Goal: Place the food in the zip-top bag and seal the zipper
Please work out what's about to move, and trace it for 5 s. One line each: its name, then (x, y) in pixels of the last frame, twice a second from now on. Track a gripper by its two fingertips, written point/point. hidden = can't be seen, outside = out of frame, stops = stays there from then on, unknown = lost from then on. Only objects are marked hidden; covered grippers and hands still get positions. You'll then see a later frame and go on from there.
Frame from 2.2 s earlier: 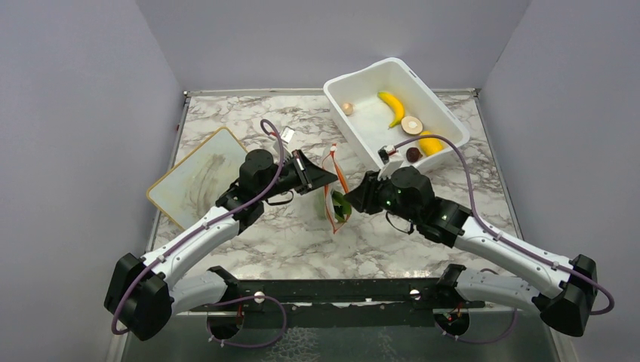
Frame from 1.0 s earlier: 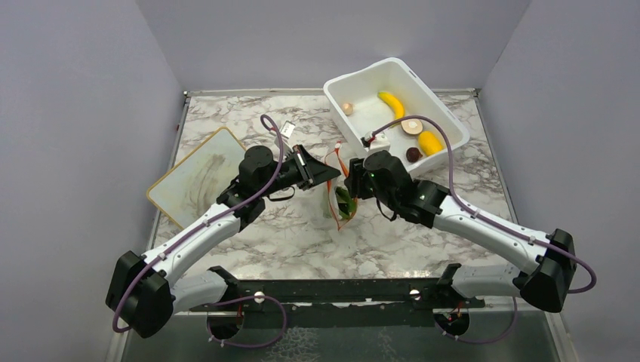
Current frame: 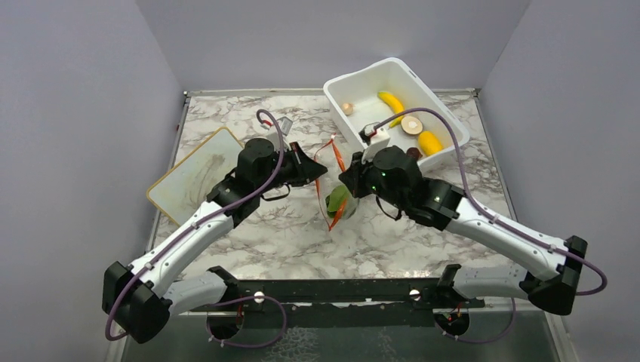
clear zip-top bag with orange zipper: (336, 189) (326, 195) (317, 203) (316, 199) (314, 201) (313, 203) stops
green leafy vegetable: (338, 200) (328, 209) (318, 218) (316, 207) (314, 209) stops
robot's left gripper: (326, 167)/(326, 167) (317, 161)/(317, 161) (313, 186)/(313, 186) (313, 179)/(313, 179) (314, 186)/(314, 186) (310, 187)/(310, 187) (312, 191)/(312, 191) (311, 190)/(311, 190) (311, 190)/(311, 190) (310, 189)/(310, 189) (306, 187)/(306, 187)
robot's right gripper: (340, 176)/(341, 175) (327, 177)/(328, 176) (323, 196)/(324, 196) (324, 195)/(325, 194) (320, 191)/(330, 187) (335, 136)/(354, 130) (378, 121)/(389, 119) (387, 101)/(398, 99) (393, 111)/(405, 108) (396, 116)/(404, 114) (393, 114)/(401, 113)

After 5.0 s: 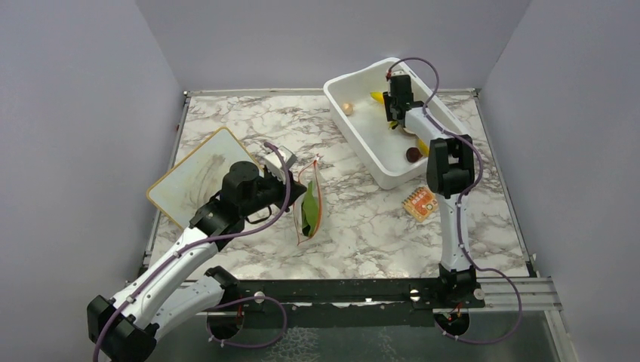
clear zip-top bag with orange zipper: (309, 203) (307, 202) (305, 200) (306, 201) (308, 199) (310, 191) (311, 185) (313, 188) (317, 193) stops
green leafy vegetable: (310, 209) (307, 208) (305, 206) (307, 207) (308, 206) (311, 198) (313, 192) (314, 198) (319, 207) (319, 213) (319, 213)
yellow banana: (388, 106) (385, 110) (382, 117) (360, 139) (343, 151) (333, 157) (323, 183) (323, 185) (325, 185) (321, 186) (315, 186)
robot's left gripper: (306, 187)/(306, 187) (302, 185)/(302, 185) (300, 184)/(300, 184) (304, 188)/(304, 188) (305, 182)/(305, 182) (306, 171)/(306, 171) (306, 161)/(306, 161) (308, 166)/(308, 166) (316, 177)/(316, 177) (320, 182)/(320, 182) (320, 185)/(320, 185)
robot's right gripper: (393, 115)/(401, 113) (395, 112)/(404, 111) (391, 129)/(401, 129) (367, 148)/(376, 141) (357, 157)/(364, 147) (339, 160)/(345, 152) (332, 198)/(335, 199) (329, 203)/(333, 210) (330, 201)/(335, 209) (325, 199)/(330, 207) (318, 196)/(324, 205)

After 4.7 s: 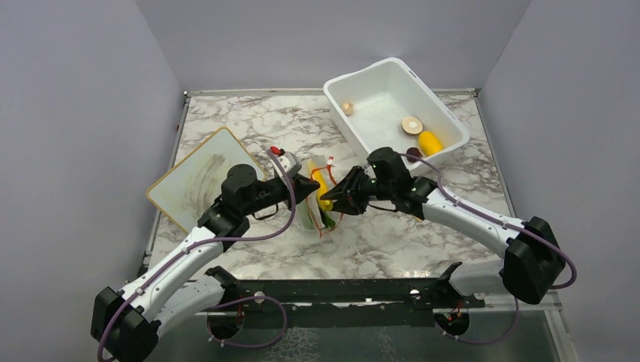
robot's right gripper: (323, 198)/(328, 207) (314, 188)/(322, 198) (319, 184)/(334, 195) (328, 180)/(338, 179) (332, 185)/(344, 180) (346, 130)/(362, 124) (380, 120)/(399, 115) (397, 131)/(413, 125) (401, 128)/(417, 121) (405, 127)/(412, 124) (408, 124)/(415, 121)

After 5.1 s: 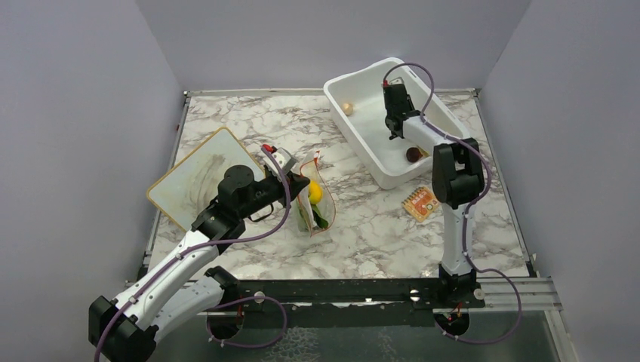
brown and white mushroom: hidden hidden (381, 132) (353, 175) (345, 185) (326, 199) (321, 192) (319, 192) (320, 195) (320, 198) (322, 200)
robot's right gripper: (409, 122)/(415, 119) (397, 118)/(404, 116) (378, 132)/(385, 130) (353, 173)/(356, 172) (346, 184)/(346, 182) (327, 197)/(328, 196) (320, 188)/(323, 187) (314, 189)/(319, 187) (312, 192)/(323, 188) (317, 183)/(327, 179) (323, 189)/(334, 185)

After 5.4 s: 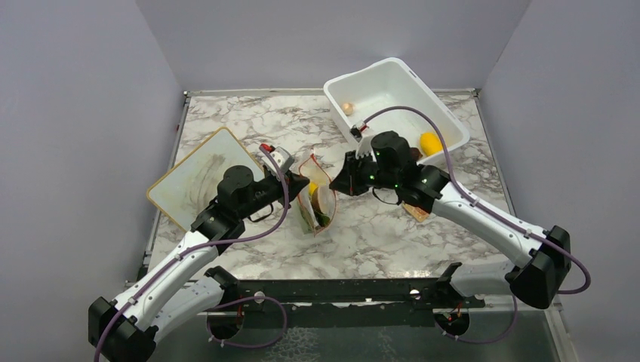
clear zip-top bag with orange zipper: (317, 196) (319, 189) (327, 186) (331, 191) (332, 192) (330, 191) (326, 187) (321, 189) (317, 193) stops
green leafy vegetable: (316, 215) (320, 207) (329, 200) (331, 205) (333, 206) (329, 205) (323, 203) (318, 200) (314, 198) stops
yellow banana: (314, 192) (317, 186) (330, 183) (332, 185) (332, 186) (330, 186) (326, 184) (323, 183) stops
robot's left gripper: (309, 179)/(309, 179) (310, 172)/(310, 172) (320, 164)/(320, 164) (312, 182)/(326, 188) (314, 202)/(325, 205) (324, 184)/(324, 184) (322, 180)/(322, 180) (310, 177)/(310, 177) (306, 193)/(306, 193) (301, 192)/(301, 192) (294, 187)/(294, 187)
robot's right gripper: (330, 185)/(331, 185) (335, 175)/(336, 174) (344, 170)/(345, 169) (338, 182)/(339, 181) (338, 181)/(339, 180) (339, 176)/(340, 176) (341, 170)/(342, 170) (335, 171)/(338, 171) (332, 158)/(349, 151) (360, 122)/(377, 116) (366, 121)/(383, 115)

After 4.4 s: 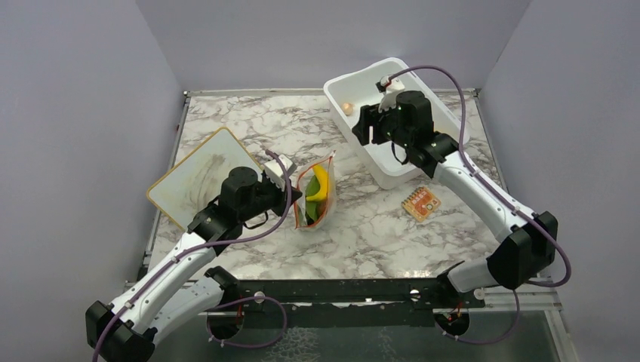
robot's left gripper: (302, 192)/(302, 192) (296, 188)/(296, 188) (291, 185)/(291, 185) (293, 184)/(293, 184) (294, 184)/(294, 184) (289, 182)/(289, 182) (287, 183)/(287, 183) (291, 175)/(291, 175) stops
robot's right gripper: (354, 129)/(373, 123) (369, 120)/(386, 114) (357, 128)/(372, 120) (368, 137)/(380, 132) (381, 130)/(390, 126) (364, 125)/(378, 122) (349, 110)/(361, 109) (346, 108)/(359, 107) (342, 111)/(354, 111) (344, 109)/(350, 108) (351, 95)/(359, 94)

